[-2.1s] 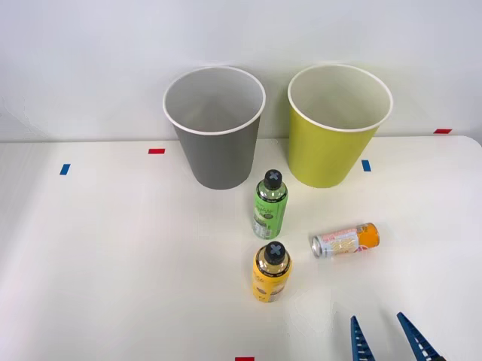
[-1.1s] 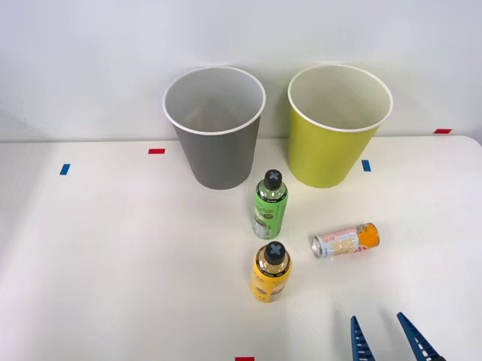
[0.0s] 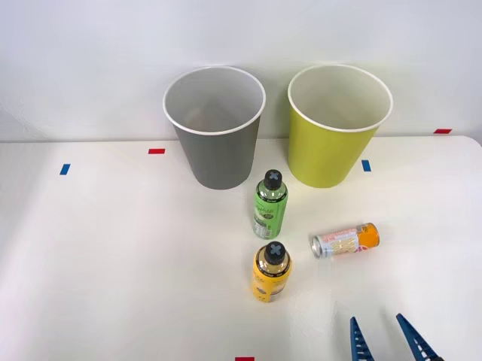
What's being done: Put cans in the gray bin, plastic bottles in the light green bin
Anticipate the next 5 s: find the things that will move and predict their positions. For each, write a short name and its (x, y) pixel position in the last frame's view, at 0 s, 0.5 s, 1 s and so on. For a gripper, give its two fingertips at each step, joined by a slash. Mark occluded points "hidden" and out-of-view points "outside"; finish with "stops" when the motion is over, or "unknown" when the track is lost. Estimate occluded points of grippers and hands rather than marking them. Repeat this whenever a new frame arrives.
orange and white can: (346, 241) (346, 241) (346, 241) (346, 241) (346, 241) (346, 241) (346, 241) (346, 241) (346, 241) (348, 237) (350, 232)
robot's right gripper: (356, 322)/(397, 319) (375, 309)/(417, 311) (384, 295)/(424, 304) (390, 276)/(424, 300) (389, 247)/(416, 286) (372, 229)/(395, 274) (365, 225)/(389, 271) (355, 221)/(376, 266) (348, 220)/(368, 264) (348, 226)/(363, 255) (356, 238)/(356, 238)

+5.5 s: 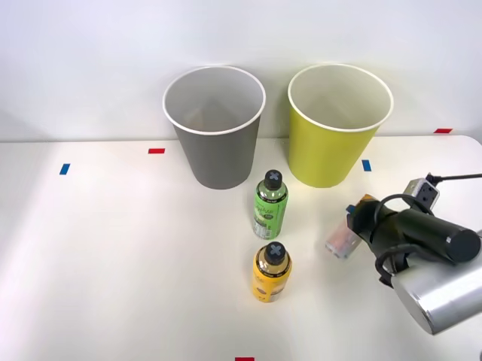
orange and white can: (353, 226) (355, 189) (341, 123) (296, 77) (233, 50) (207, 48) (203, 53) (202, 82) (207, 149) stops
robot's right gripper: (357, 214)/(358, 214) (351, 170)/(352, 171) (343, 94)/(344, 94) (282, 44)/(283, 44) (224, 27)/(225, 27) (201, 23)/(202, 23) (194, 38)/(195, 38) (185, 39)/(200, 36) (163, 38)/(216, 30) (174, 6)/outside outside

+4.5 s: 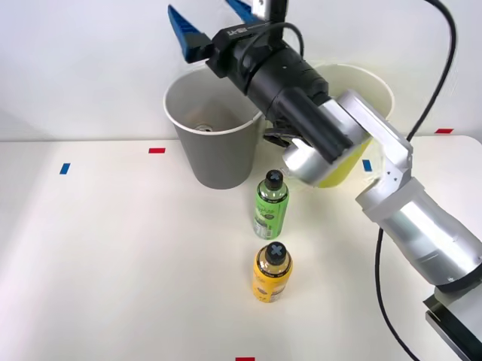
robot's right gripper: (171, 10)/(224, 1) outside (354, 74)/(391, 78) (377, 122)/(411, 132) (391, 191)/(431, 205) (385, 236)/(435, 243) (349, 266)/(405, 261) (343, 289)/(399, 280) (337, 300)/(394, 292) (338, 307)/(396, 299) (338, 307)/(396, 299)

